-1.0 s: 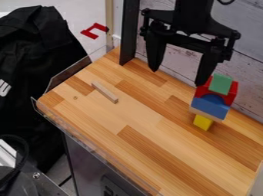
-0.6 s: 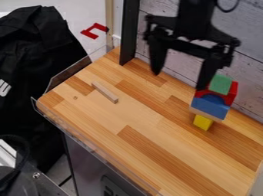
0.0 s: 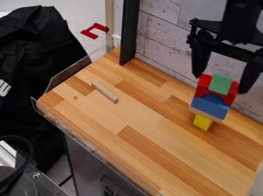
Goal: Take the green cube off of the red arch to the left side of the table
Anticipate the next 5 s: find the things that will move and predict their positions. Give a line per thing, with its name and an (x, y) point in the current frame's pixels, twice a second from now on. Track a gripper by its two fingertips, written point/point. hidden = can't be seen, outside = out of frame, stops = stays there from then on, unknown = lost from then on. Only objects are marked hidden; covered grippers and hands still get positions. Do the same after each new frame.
green cube: (221, 84) (221, 84) (221, 84) (221, 84) (221, 84) (221, 84) (221, 84) (220, 85) (191, 79) (155, 72) (124, 72)
black robot gripper: (197, 77)/(242, 93) (204, 76)/(246, 92) (210, 71)/(250, 87) (206, 70)/(244, 84) (202, 76)/(241, 86) (204, 82)/(241, 91) (208, 81)/(236, 90) (209, 81)/(233, 91) (179, 77)/(204, 83) (143, 71)/(168, 74) (112, 75)/(136, 72)

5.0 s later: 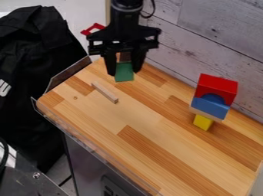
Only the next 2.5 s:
green cube: (124, 72) (147, 74) (159, 77) (144, 81) (135, 86) (134, 92)
black robot gripper: (112, 75)/(136, 72) (137, 79)/(157, 73) (150, 82)/(168, 74) (137, 87)/(153, 78) (130, 92)/(142, 82) (129, 98)/(140, 87)

